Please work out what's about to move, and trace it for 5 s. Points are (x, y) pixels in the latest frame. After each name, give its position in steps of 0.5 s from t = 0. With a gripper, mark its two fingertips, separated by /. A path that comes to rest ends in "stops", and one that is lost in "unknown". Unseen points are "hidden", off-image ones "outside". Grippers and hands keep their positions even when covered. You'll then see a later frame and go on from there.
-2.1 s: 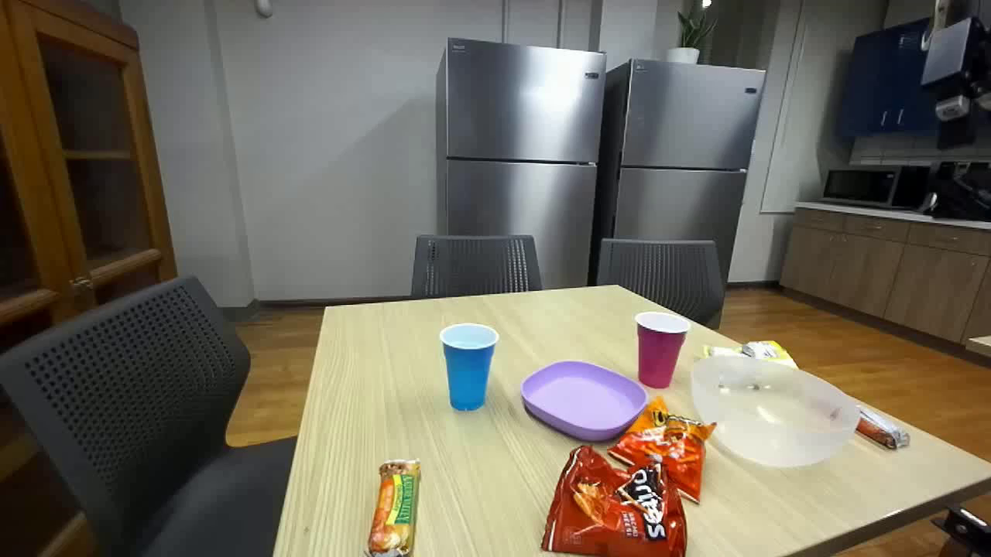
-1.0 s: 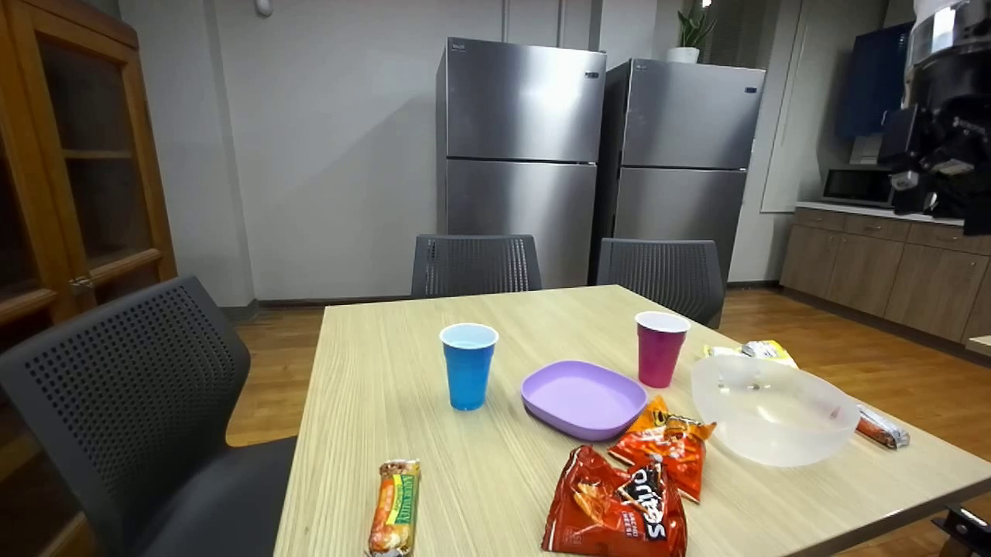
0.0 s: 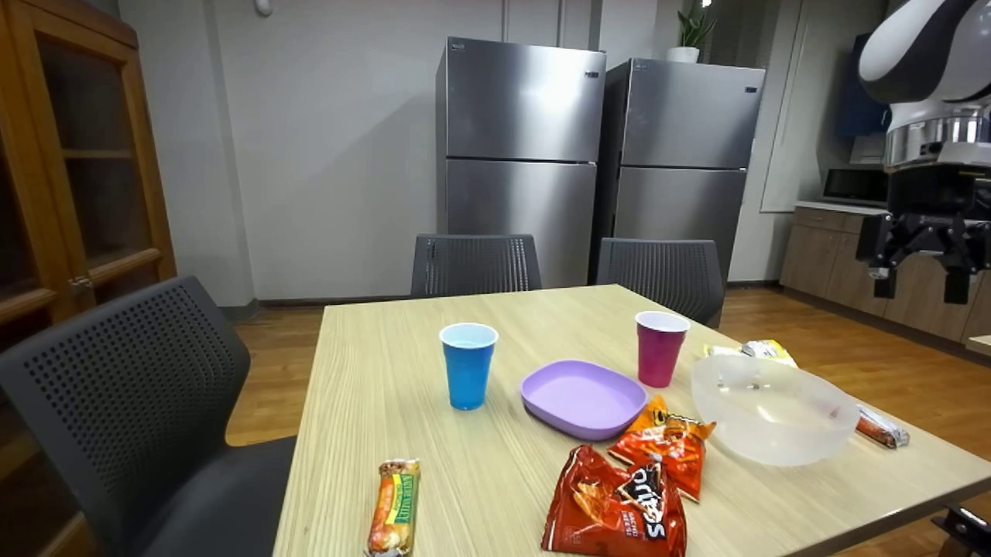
gripper: (953, 304)/(891, 300) (961, 305)/(898, 303) (935, 307)/(877, 307) (919, 339)/(863, 343) (918, 367)/(863, 373) (915, 381)/(862, 388) (910, 401)/(858, 409) (915, 412)/(863, 420) (913, 411)/(862, 419) (907, 413)/(857, 421) (887, 422)/(864, 426)

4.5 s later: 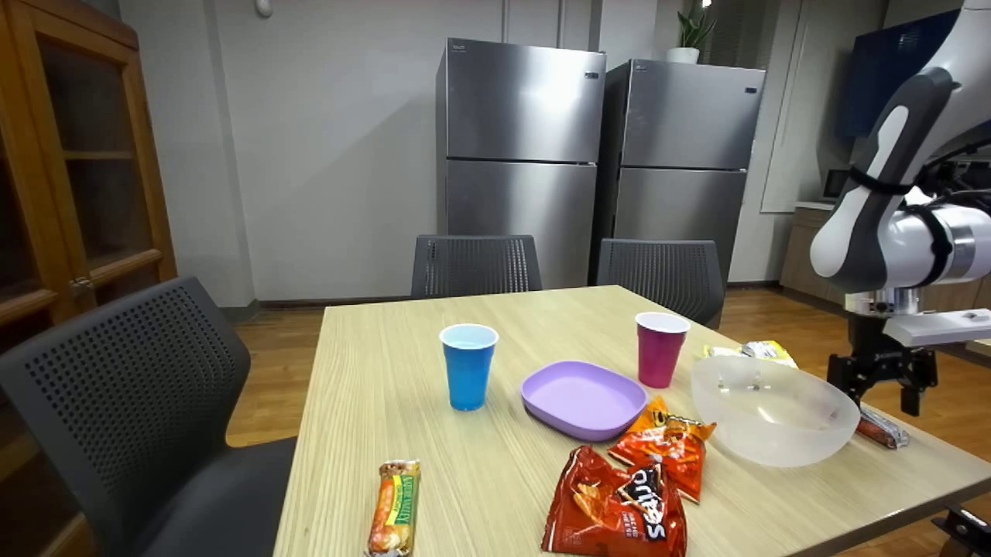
red and silver snack bar: (870, 424) (872, 419) (873, 414) (869, 376) (867, 346) (834, 323) (795, 300) (737, 291) (686, 283) (651, 288) (624, 304)
gripper: (907, 413)/(857, 421) (888, 421)/(863, 426) (883, 415)/(863, 419) (888, 381)/(868, 385) (887, 351)/(868, 355) (860, 325)/(843, 329) (814, 305)/(799, 310) (753, 295)/(740, 301) (702, 288)/(689, 293) (666, 292)/(652, 296) (638, 308)/(623, 312)

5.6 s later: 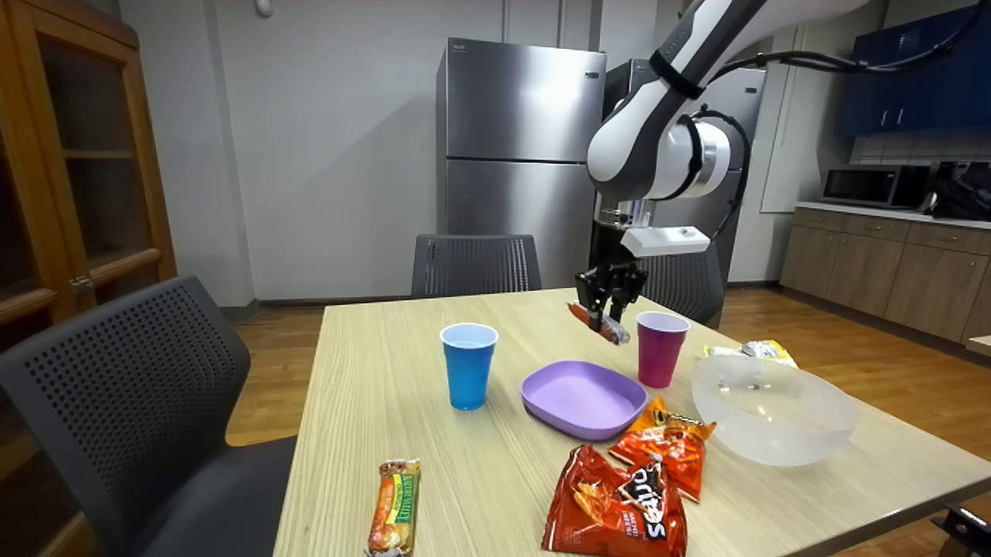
red and silver snack bar: (598, 322) (589, 345) (587, 360) (593, 368) (595, 376) (590, 391) stops
gripper: (612, 326)/(596, 330) (602, 348)/(586, 353) (599, 362)/(583, 367) (607, 369)/(591, 375) (614, 370)/(592, 378) (620, 344)/(583, 355) (621, 318)/(583, 329) (622, 319)/(584, 330) (606, 326)/(565, 337) (584, 338)/(540, 351) (564, 348)/(518, 364)

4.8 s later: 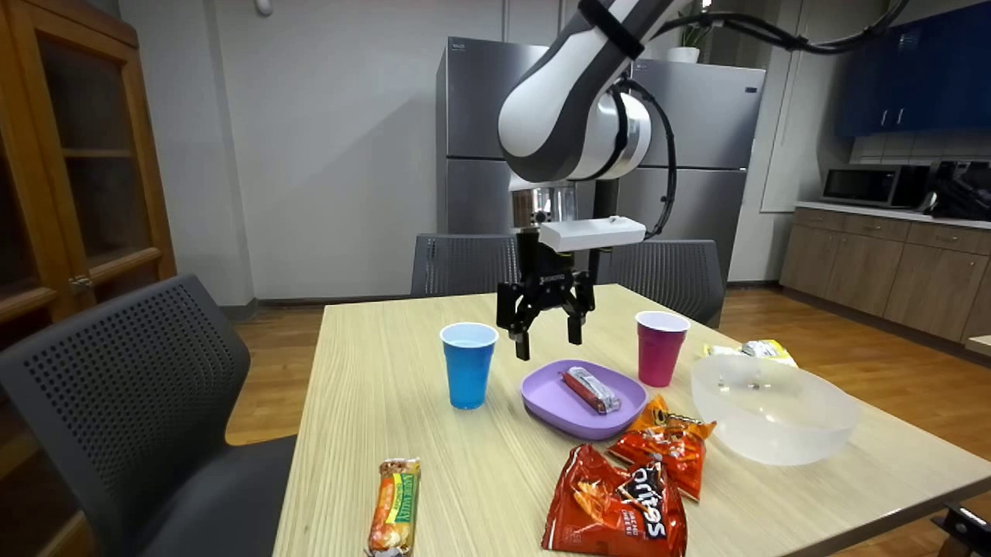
gripper: (572, 344)/(527, 359) (552, 357)/(503, 373) (548, 359)/(499, 375) (548, 361)/(499, 378) (518, 382)/(465, 404) (483, 398)/(420, 419) (462, 424)/(390, 442) (442, 455)/(366, 474) (423, 486)/(344, 505) (426, 490)/(348, 507) (414, 497)/(365, 508)

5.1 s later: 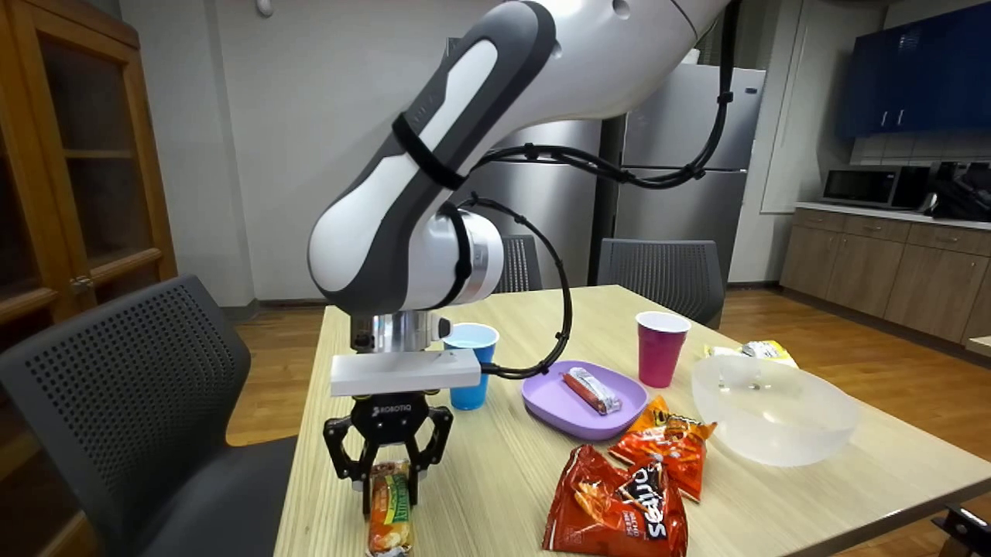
green and orange granola bar: (390, 509) (391, 494) (406, 453) (451, 428) (498, 423) (535, 412) (567, 401) (583, 388) (583, 392) (580, 401) (579, 404)
gripper: (412, 498)/(368, 508) (408, 488)/(373, 495) (413, 443)/(381, 449) (458, 419)/(431, 426) (500, 418)/(479, 427) (537, 407)/(518, 415) (570, 395)/(551, 401) (588, 382)/(569, 387) (586, 381)/(567, 385) (585, 376)/(543, 383) (584, 375)/(538, 383)

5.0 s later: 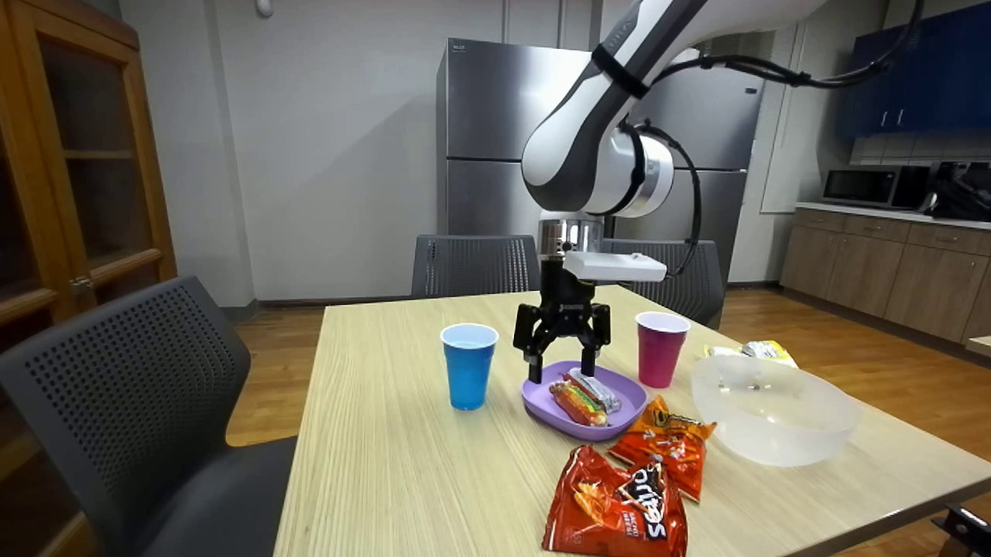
red Doritos bag: (616, 507) (616, 507) (616, 507) (616, 507) (616, 507) (617, 508) (618, 509) (614, 512) (602, 501) (602, 461) (618, 401)
gripper: (584, 375)/(538, 383) (589, 388)/(541, 397) (589, 389)/(541, 397) (595, 405)/(547, 416) (605, 433)/(560, 449) (608, 452)/(563, 471) (600, 464)/(570, 478) (585, 475)/(580, 477) (578, 473)/(578, 473) (566, 418)/(566, 418) (581, 360)/(580, 361)

